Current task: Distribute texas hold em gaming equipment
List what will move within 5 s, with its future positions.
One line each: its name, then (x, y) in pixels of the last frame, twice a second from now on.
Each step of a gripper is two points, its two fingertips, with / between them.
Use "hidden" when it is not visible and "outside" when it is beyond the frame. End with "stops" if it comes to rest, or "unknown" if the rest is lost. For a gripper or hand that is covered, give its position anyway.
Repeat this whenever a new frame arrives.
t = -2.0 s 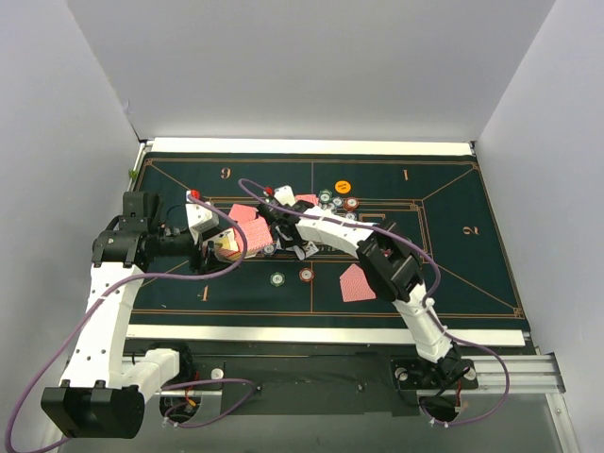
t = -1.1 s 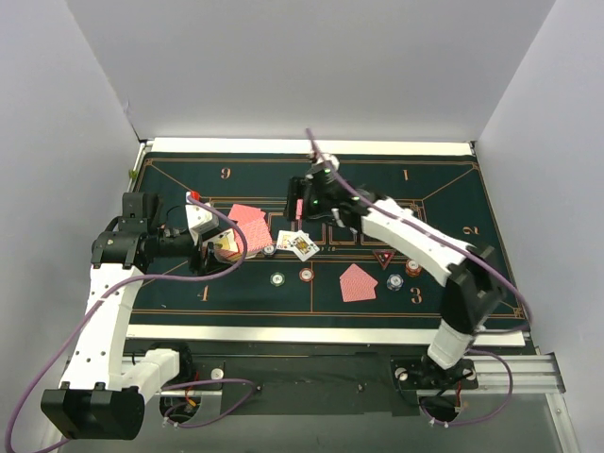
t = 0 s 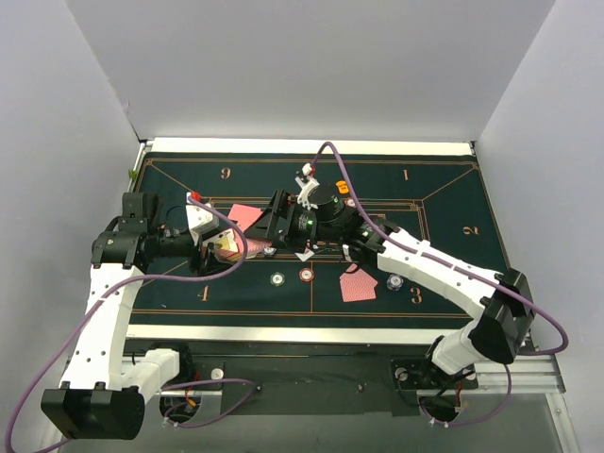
card box with red-backed deck: (240, 240) (240, 240) (240, 240) (240, 240) (240, 240) (240, 239) (240, 237) (239, 242) (238, 250) stops
red-backed card with yellow and white face: (254, 235) (257, 235) (270, 232) (296, 232) (310, 228) (273, 180) stops
red-backed playing card: hidden hidden (254, 235) (254, 235) (254, 235) (254, 235) (253, 232) (253, 238) (252, 247) (252, 248) (259, 245)
left gripper: (232, 225)/(236, 261) (232, 225)/(236, 261) (232, 225)/(236, 261) (232, 225)/(236, 261) (232, 225)/(236, 261) (232, 224)/(236, 261) (232, 222)/(236, 259) (232, 228)/(236, 263) (231, 236)/(235, 271) stops
right gripper: (245, 233)/(270, 243) (258, 230)/(265, 234) (273, 227)/(278, 231) (307, 219)/(312, 222) (336, 212)/(343, 216) (318, 217)/(329, 218) (293, 203)/(310, 207) (287, 198)/(308, 208) (271, 209)/(295, 223) (246, 236)/(268, 244) (250, 240)/(265, 245)

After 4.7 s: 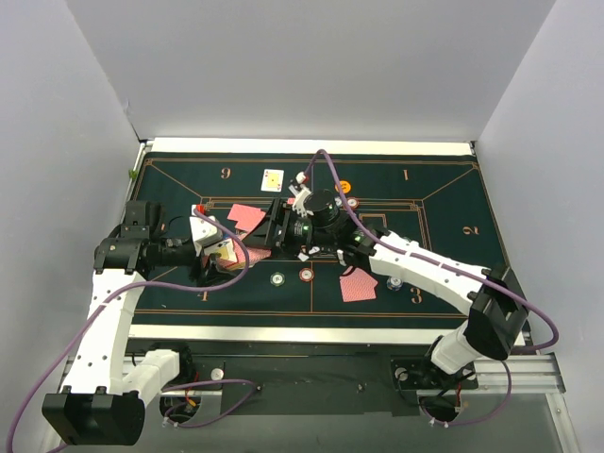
red-backed playing card: (252, 248) (265, 243) (284, 238) (306, 239) (316, 241) stops
red-backed playing card: hidden (255, 243) (259, 241) (264, 236) (264, 234) (263, 233) (263, 232) (263, 232) (263, 229) (267, 224) (264, 224)
right gripper: (243, 242)/(263, 247) (257, 238)/(267, 242) (278, 233)/(283, 236) (305, 230)/(309, 233) (314, 232)/(319, 235) (309, 225)/(320, 230) (290, 214)/(311, 223) (256, 227)/(281, 236) (259, 235)/(267, 238) (272, 225)/(277, 229) (268, 220)/(273, 224)

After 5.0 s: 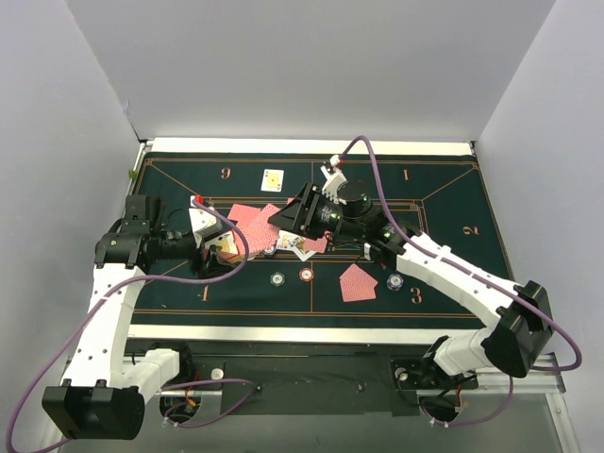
red-backed playing card: (264, 224) (267, 220) (269, 216) (294, 203) (310, 218) (313, 238) (314, 244) stops
right gripper: (268, 220)/(273, 224) (270, 215)/(275, 218) (275, 211)/(279, 214) (299, 197)/(304, 200) (314, 208)/(318, 213) (318, 232)/(322, 236) (325, 239)/(332, 243) (311, 227)/(322, 229) (291, 227)/(307, 226) (273, 244)/(287, 243) (266, 250)/(280, 248)

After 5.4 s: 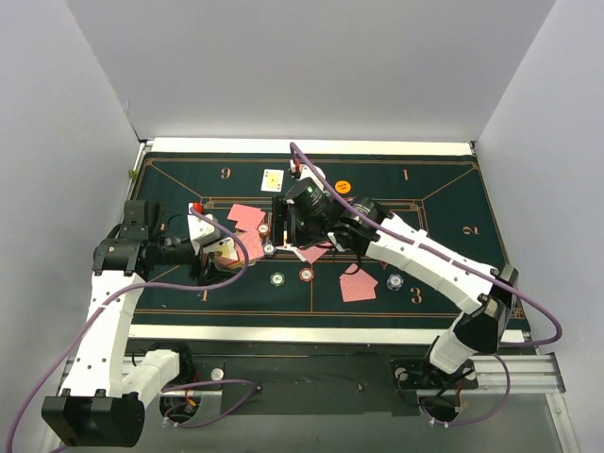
card box with red-backed deck: (235, 249) (231, 250) (228, 250) (228, 250) (228, 252) (228, 253) (227, 258) (223, 268) (224, 273) (225, 276) (229, 280)
left gripper: (230, 236)/(234, 271) (230, 236)/(234, 271) (229, 237)/(233, 272) (229, 237)/(233, 272) (229, 238)/(233, 273) (230, 240)/(233, 274) (229, 245)/(231, 277) (226, 255)/(225, 285) (225, 260)/(223, 289) (227, 263)/(222, 291) (232, 268)/(224, 293)
right gripper: (275, 246)/(292, 246) (262, 246)/(280, 246) (252, 248)/(271, 248) (254, 254)/(273, 253) (254, 258)/(273, 257) (259, 261)/(277, 259) (294, 255)/(311, 255) (329, 246)/(348, 249) (335, 240)/(355, 245) stops

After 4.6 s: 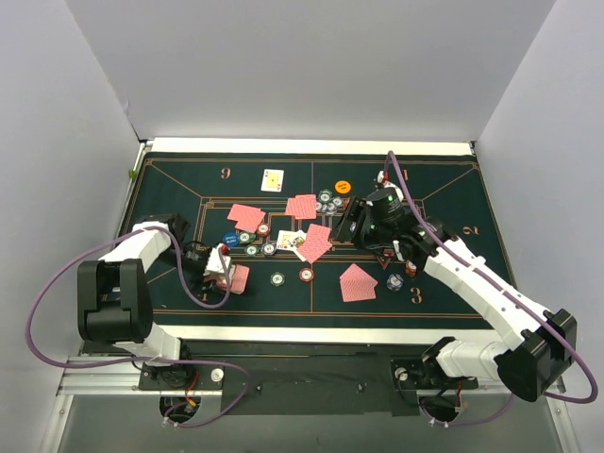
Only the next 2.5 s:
card box with red-backed deck: (226, 277) (230, 281) (232, 286) stops
left gripper: (227, 264)/(222, 292) (233, 269)/(225, 293) (230, 269)/(219, 295) (228, 257)/(218, 287) (213, 235)/(207, 265) (201, 215)/(197, 251)
right gripper: (336, 239)/(357, 244) (337, 238)/(358, 244) (340, 237)/(360, 244) (341, 240)/(362, 247) (349, 242)/(372, 249) (382, 243)/(403, 252)

